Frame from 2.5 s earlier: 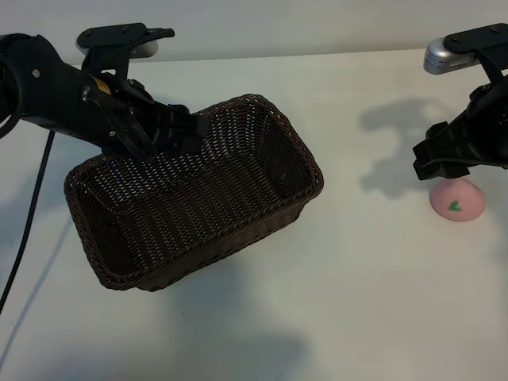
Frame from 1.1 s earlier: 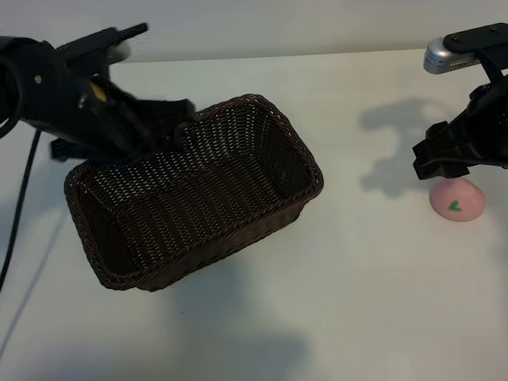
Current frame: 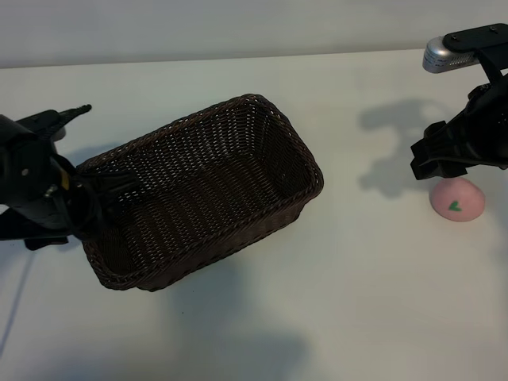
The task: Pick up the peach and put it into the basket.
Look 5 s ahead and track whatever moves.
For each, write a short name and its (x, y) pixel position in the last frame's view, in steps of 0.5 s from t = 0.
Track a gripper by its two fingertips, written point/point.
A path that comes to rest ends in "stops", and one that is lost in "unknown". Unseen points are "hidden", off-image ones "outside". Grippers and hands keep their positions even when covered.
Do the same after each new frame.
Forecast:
dark brown wicker basket: (194, 193) (196, 192) (204, 196) (216, 207) (216, 204) (220, 207) (230, 176) (239, 152) (246, 146) (270, 139) (289, 149)
robot's left gripper: (69, 231)/(111, 216) (95, 235)/(134, 221) (106, 244)/(143, 230) (114, 241)/(140, 230) (113, 218)/(139, 205) (119, 176)/(142, 160) (132, 151)/(152, 132) (131, 132)/(149, 113) (150, 128)/(168, 110) (185, 132)/(200, 114) (201, 146)/(216, 129)

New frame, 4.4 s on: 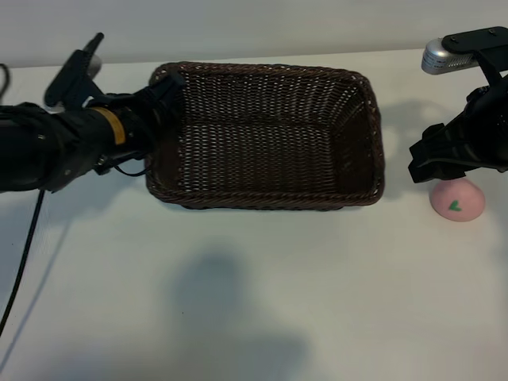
dark brown wicker basket: (265, 137) (289, 149) stops
robot's left gripper: (175, 126)/(192, 109) (201, 146)/(215, 129) (200, 147)/(220, 127) (196, 130)/(224, 106) (147, 67)/(181, 48) outside outside outside outside outside outside

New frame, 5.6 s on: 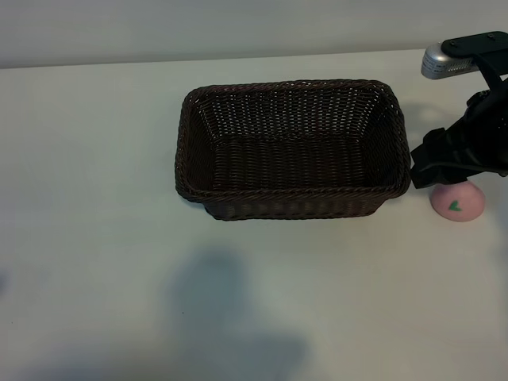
pink peach: (457, 199) (457, 199) (457, 199) (457, 199) (457, 199) (457, 199) (457, 199) (457, 199) (459, 194) (469, 141) (437, 123)
robot's right gripper: (427, 170)/(469, 165) (427, 170)/(469, 165) (423, 169)/(465, 164) (423, 164)/(464, 160) (441, 163)/(485, 158) (443, 173)/(486, 171) (461, 183)/(503, 186) (456, 192)/(486, 194) (472, 193)/(475, 194) (502, 115)/(506, 115) (413, 98)/(417, 98)

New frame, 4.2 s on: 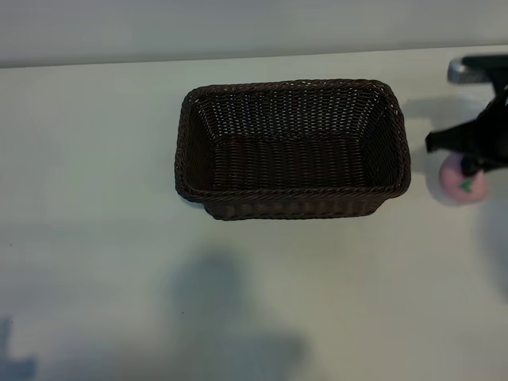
pink peach: (464, 177) (471, 111) (406, 134) (341, 157) (323, 167) (318, 174) stops
robot's right gripper: (483, 170)/(486, 170) (487, 95)/(491, 95) (353, 99)/(356, 98) (332, 139)/(336, 138) (312, 127)/(353, 116) (377, 68)/(421, 54) outside outside outside outside outside

